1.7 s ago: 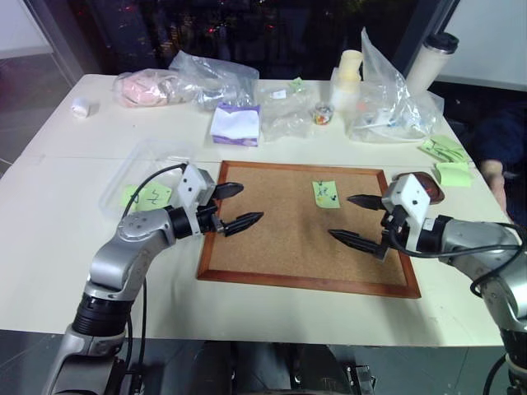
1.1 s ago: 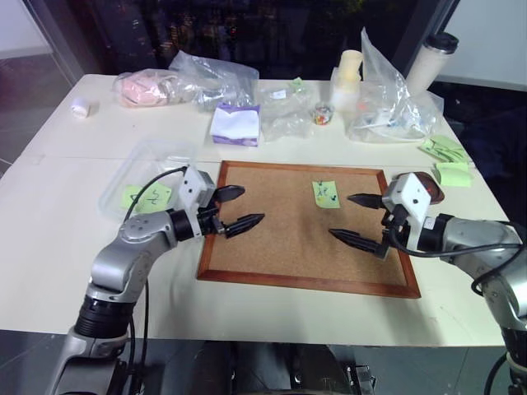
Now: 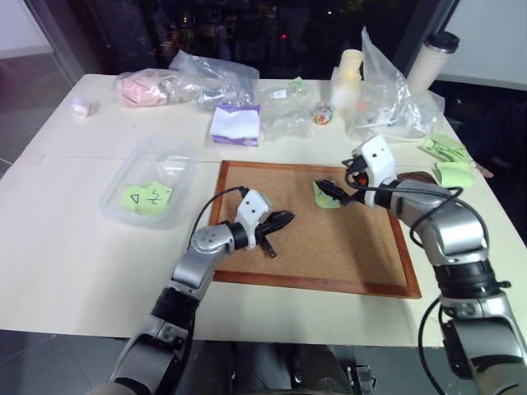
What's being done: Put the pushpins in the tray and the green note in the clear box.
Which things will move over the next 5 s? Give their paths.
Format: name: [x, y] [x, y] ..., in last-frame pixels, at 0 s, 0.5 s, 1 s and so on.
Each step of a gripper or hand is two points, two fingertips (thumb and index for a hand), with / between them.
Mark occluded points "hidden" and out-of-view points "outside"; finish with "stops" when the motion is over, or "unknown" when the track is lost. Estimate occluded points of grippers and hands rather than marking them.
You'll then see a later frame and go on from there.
green pushpin: [320, 184] [319, 184] [318, 184] [317, 184] [320, 184] [349, 155] [405, 174] hidden hidden hidden [420, 186]
left gripper: [293, 214]/[295, 216] [293, 213]/[294, 215] [291, 212]/[293, 214] [289, 212]/[290, 214] [290, 214]/[293, 216] [292, 215]/[295, 218] [290, 215]/[292, 217] [289, 215]/[291, 217] [288, 215]/[290, 217] [286, 215]/[287, 218] [283, 216]/[284, 218]
right gripper: [342, 161]/[315, 181] [335, 172]/[315, 184] [330, 178]/[315, 185] [324, 179]/[314, 185] [321, 182]/[317, 184] [350, 153]/[346, 155] [407, 172]/[403, 174] [412, 172]/[397, 177] [402, 165]/[374, 171] [363, 177]/[339, 184] [338, 192]/[326, 195]
human hand: [480, 170]/[492, 176] [482, 174]/[492, 181] [481, 177]/[491, 184] [479, 178]/[489, 184] [484, 176]/[497, 184] [485, 176]/[497, 184] [484, 175]/[495, 183] [478, 167]/[500, 184] [472, 157]/[507, 186] [472, 159]/[502, 181] [471, 156]/[494, 165]

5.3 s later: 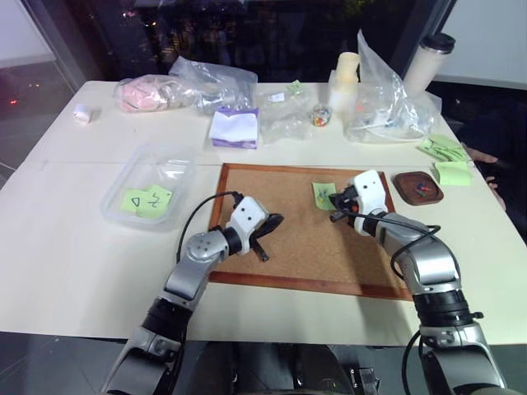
green paper note: [325, 197] [329, 196] [330, 197] [329, 197] [329, 197] [329, 197] [328, 196] [327, 195] [328, 182] [328, 190] [328, 193]
dark blue pushpin: [333, 199] [336, 198] [367, 169] [419, 186] hidden [423, 192] [422, 192] [420, 191] [421, 191] [421, 191] [425, 192]
yellow pushpin: [320, 200] [324, 200] [324, 200] [323, 200] [323, 200] [323, 200] hidden [320, 200] [320, 187] [320, 197] [319, 201]
blue pushpin: [325, 192] [329, 192] [329, 192] [328, 192] [328, 192] [328, 192] [327, 191] [326, 190] [326, 176] [325, 185] [324, 188]
left gripper: [282, 216]/[283, 218] [284, 216]/[286, 218] [286, 215]/[287, 217] [285, 213]/[287, 216] [285, 213]/[287, 216] [285, 213]/[287, 216] [284, 213]/[286, 216] [283, 213]/[285, 216] [283, 213]/[285, 216] [290, 185]/[299, 189] [318, 169]/[313, 178]
right gripper: [333, 197]/[329, 197] [337, 196]/[333, 197] [368, 166]/[365, 168] [421, 184]/[417, 186] [426, 175]/[404, 176] [373, 177]/[344, 185] [337, 186]/[315, 198] [323, 196]/[317, 200] [320, 184]/[317, 186] [320, 195]/[317, 197] [319, 197]/[316, 201]
human hand: [465, 146]/[497, 160] [487, 160]/[500, 178] [487, 160]/[500, 177] [497, 159]/[501, 177] [469, 142]/[495, 156] [463, 138]/[494, 150] [461, 136]/[491, 148] [459, 135]/[486, 147] [459, 133]/[486, 145] [459, 134]/[487, 143] [469, 150]/[491, 154]

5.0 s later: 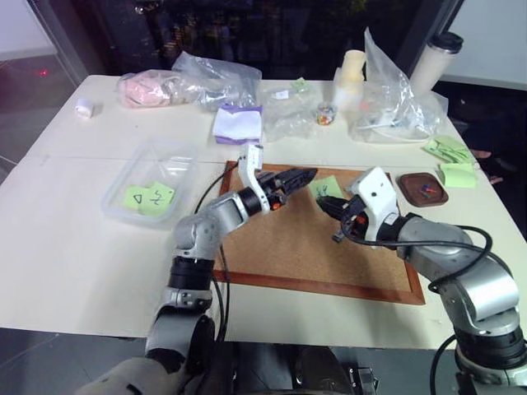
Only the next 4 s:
green paper note: [328, 193] [325, 193] [321, 202] [300, 205] [282, 205] [267, 203] [234, 187] [145, 162] [160, 176]
yellow pushpin: [319, 201] [317, 202] [316, 199] [353, 188] [392, 186] [416, 181] hidden [408, 180] [409, 180]
blue pushpin: [324, 188] hidden hidden hidden hidden [344, 190] stops
left gripper: [318, 169]/[313, 178] [326, 185]/[324, 188] [319, 188]/[317, 190] [301, 189]/[299, 192] [283, 189]/[282, 192] [269, 188]/[268, 191] [235, 172]/[234, 174] [144, 148]/[143, 151] [177, 148]/[195, 165]
right gripper: [319, 197]/[316, 201] [316, 199]/[314, 202] [316, 197]/[313, 200] [354, 186]/[350, 190] [393, 183]/[389, 188] [429, 177]/[413, 184] [356, 178]/[335, 199] [319, 196]/[301, 224] [332, 206]/[312, 232]
human hand: [469, 150]/[491, 154] [483, 174]/[497, 179] [478, 165]/[497, 171] outside outside [495, 169]/[501, 174] [493, 167]/[501, 171] [494, 169]/[500, 176] [490, 162]/[501, 171]

